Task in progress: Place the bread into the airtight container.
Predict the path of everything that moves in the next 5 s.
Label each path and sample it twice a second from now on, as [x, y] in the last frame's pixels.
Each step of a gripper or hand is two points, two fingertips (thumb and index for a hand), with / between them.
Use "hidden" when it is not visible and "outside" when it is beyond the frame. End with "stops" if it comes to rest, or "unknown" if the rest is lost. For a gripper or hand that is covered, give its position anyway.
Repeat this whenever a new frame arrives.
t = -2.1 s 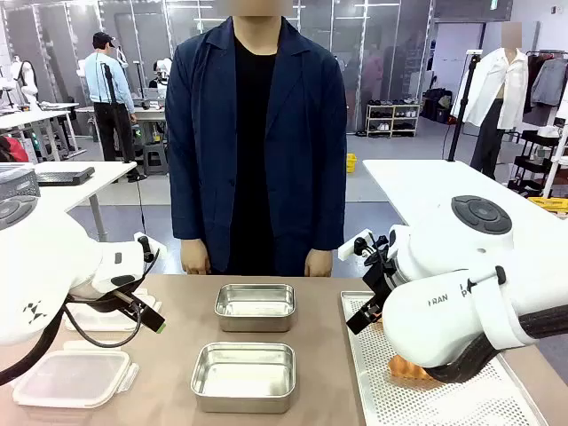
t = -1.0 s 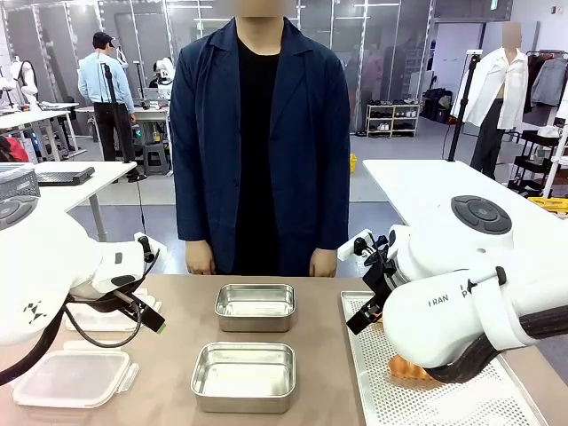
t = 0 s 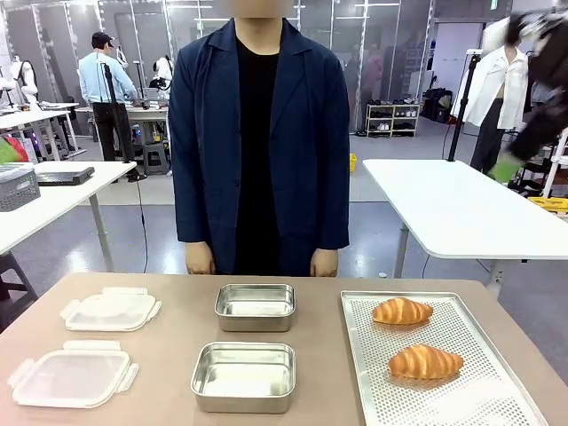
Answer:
robot's left gripper: [5, 163]/outside outside outside stops
robot's right gripper: [538, 150]/[509, 174] outside outside outside [494, 238]/[557, 268] [444, 282]/[476, 317] [432, 316]/[455, 354] [429, 323]/[444, 361] [427, 337]/[440, 374] [422, 348]/[431, 381] [421, 355]/[426, 373]

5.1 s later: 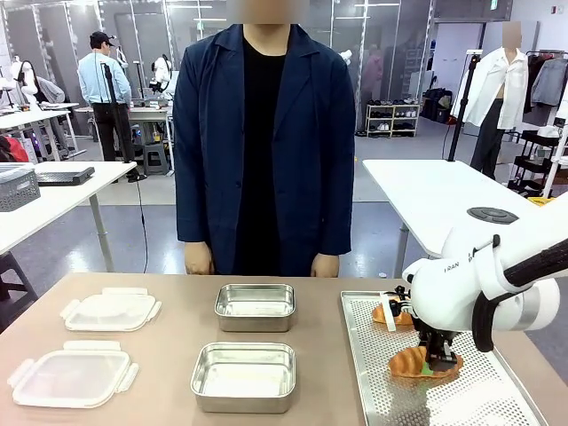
golden croissant: [426, 363] [407, 337] [335, 322] [283, 333] [251, 356] [244, 369] [246, 385] stops
hand on the left: [212, 272]/[207, 280] [212, 272]/[207, 279] [213, 271]/[207, 278] [214, 270]/[209, 277] [215, 269]/[210, 277] [219, 268]/[213, 276] [220, 268]/[215, 276] [223, 268]/[218, 276] [226, 269]/[221, 277] [219, 264]/[216, 274] [205, 256]/[205, 269]
robot's right gripper: [421, 355]/[426, 371] [403, 328]/[405, 347] [334, 311]/[332, 332] [281, 324]/[275, 345] [253, 347]/[246, 368] [248, 344]/[236, 379] [247, 338]/[235, 377] [247, 337]/[235, 376] [247, 337]/[235, 376] [249, 330]/[235, 368] [309, 259]/[290, 292]

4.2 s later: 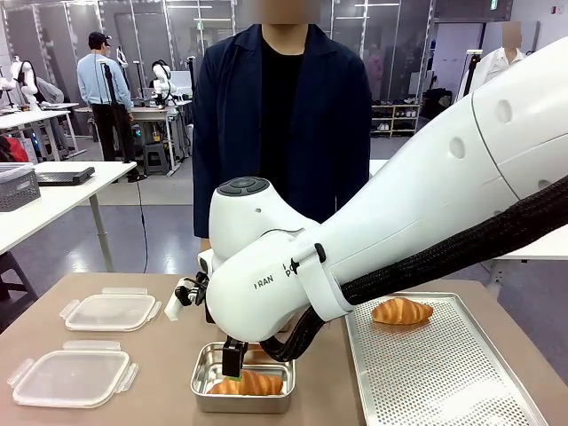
translucent plastic lid: [73, 377] [73, 377] [73, 377] [73, 377] [87, 355] [165, 314] [234, 349] [244, 369] stops
hand on the left: [227, 269]/[222, 277] [213, 261]/[212, 272] [199, 253]/[201, 267] [100, 300]/[92, 315] [42, 339]/[30, 349] [108, 311]/[109, 325] [185, 339]/[171, 360] [207, 358]/[172, 380] [218, 357]/[177, 407] [201, 369]/[180, 424] [187, 288]/[172, 312]
hand on the right: outside outside [262, 240]/[257, 253] [193, 287]/[194, 306] [146, 337]/[143, 358] [219, 303]/[223, 319] [286, 336]/[300, 351] [287, 363]/[312, 389] [276, 374]/[296, 410] [280, 385]/[285, 419] [325, 281]/[327, 302]
robot's right gripper: [247, 337]/[235, 376] [261, 305]/[245, 341] [347, 236]/[326, 265] [422, 227]/[411, 257] [427, 255]/[429, 287] [415, 267]/[418, 299] [426, 252]/[425, 282] outside outside outside outside

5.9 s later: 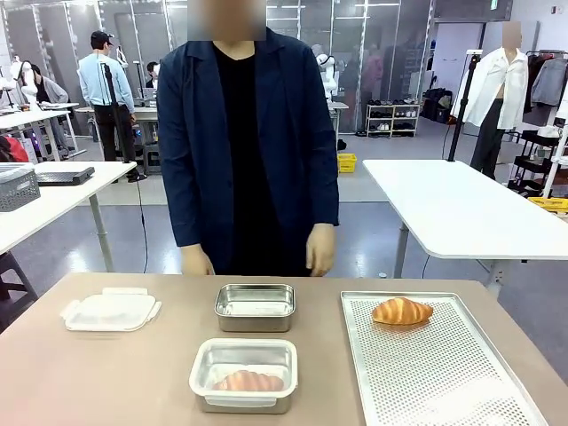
golden croissant: [402, 311] [402, 311] [402, 311] [402, 311] [402, 311] [402, 311] [402, 311] [402, 311] [402, 311] [401, 308] [384, 291]
hand on the left: [213, 272]/[205, 281] [224, 264]/[219, 270] [257, 269]/[251, 276] [261, 271]/[255, 279] [247, 272]/[240, 279] [234, 272]/[226, 279] [225, 272]/[218, 279] [216, 272]/[210, 279] [218, 271]/[211, 279] [221, 271]/[214, 278] [224, 271]/[218, 278]
hand on the right: [309, 267]/[313, 276] [336, 259]/[340, 267] [329, 271]/[335, 277] [322, 275]/[330, 281] [316, 275]/[323, 281] [312, 274]/[318, 281] [313, 274]/[319, 281] [314, 273]/[319, 281] [315, 273]/[320, 280] stops
robot's right gripper: outside outside [464, 246]/[475, 272] [433, 261]/[446, 288] [410, 269]/[416, 297] [403, 276]/[407, 304] [403, 275]/[407, 303] [401, 286]/[406, 314] [400, 297]/[405, 322] [400, 307]/[403, 319] [388, 288]/[390, 300]

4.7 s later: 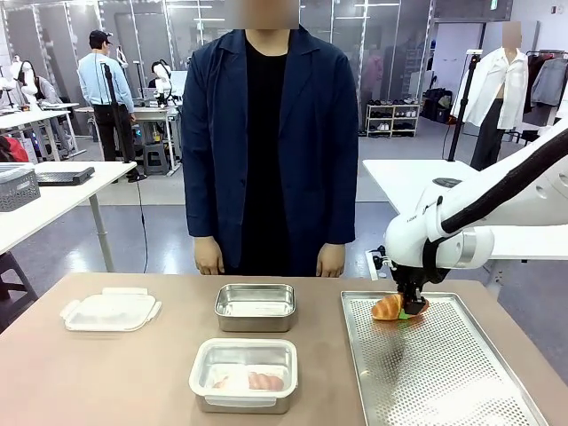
golden croissant: [400, 307] [374, 280] [315, 278] [287, 286] [258, 294] [257, 305] stops
hand on the left: [223, 271]/[216, 278] [225, 271]/[219, 278] [221, 271]/[214, 278] [219, 271]/[213, 278] [217, 272]/[211, 279] [216, 271]/[209, 278] [215, 271]/[209, 278] [212, 271]/[206, 278] [209, 272]/[203, 279] [190, 269]/[186, 277] [126, 261]/[129, 273]
hand on the right: [318, 273]/[323, 280] [319, 273]/[325, 280] [317, 273]/[322, 280] [314, 273]/[319, 280] [311, 273]/[317, 280] [310, 273]/[315, 280] [308, 273]/[313, 280] [305, 274]/[311, 281] [302, 274]/[308, 282] [286, 271]/[291, 279] [219, 259]/[218, 273]
robot's right gripper: [399, 303]/[402, 316] [372, 278]/[372, 290] [315, 278]/[312, 289] [276, 284]/[272, 295] [266, 285]/[257, 305] [265, 282]/[256, 302] [266, 280]/[256, 302] [266, 281]/[256, 302] [266, 281]/[256, 302] [277, 245]/[266, 267] [326, 207]/[304, 223]

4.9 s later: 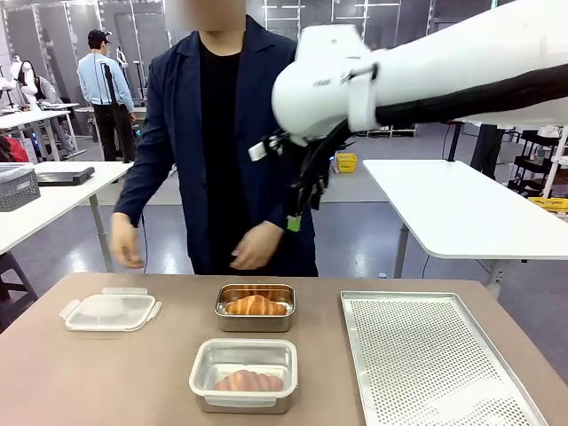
translucent plastic lid: [111, 311] [122, 310] [179, 268] [243, 261] [255, 291] [255, 299] stops
hand on the left: [135, 255]/[141, 265] [91, 288]/[82, 303] [150, 243]/[145, 258] [210, 257]/[201, 266] [222, 292]/[209, 298] [241, 304]/[224, 314] [262, 298]/[241, 319] [246, 289]/[221, 322] [233, 294]/[223, 315] [208, 277]/[202, 290] [197, 268]/[192, 275]
hand on the right: [233, 254]/[232, 265] [162, 278]/[166, 304] [217, 258]/[213, 272] [279, 256]/[282, 265] [290, 293]/[299, 302] [272, 301]/[283, 316] [257, 292]/[262, 314] [266, 301]/[272, 322] [275, 301]/[275, 313] [293, 262]/[292, 273] [312, 250]/[314, 260]
robot's right gripper: [313, 212]/[293, 230] [404, 165]/[373, 178] [475, 95]/[433, 109] [549, 54]/[495, 66] [553, 57]/[498, 69] stops

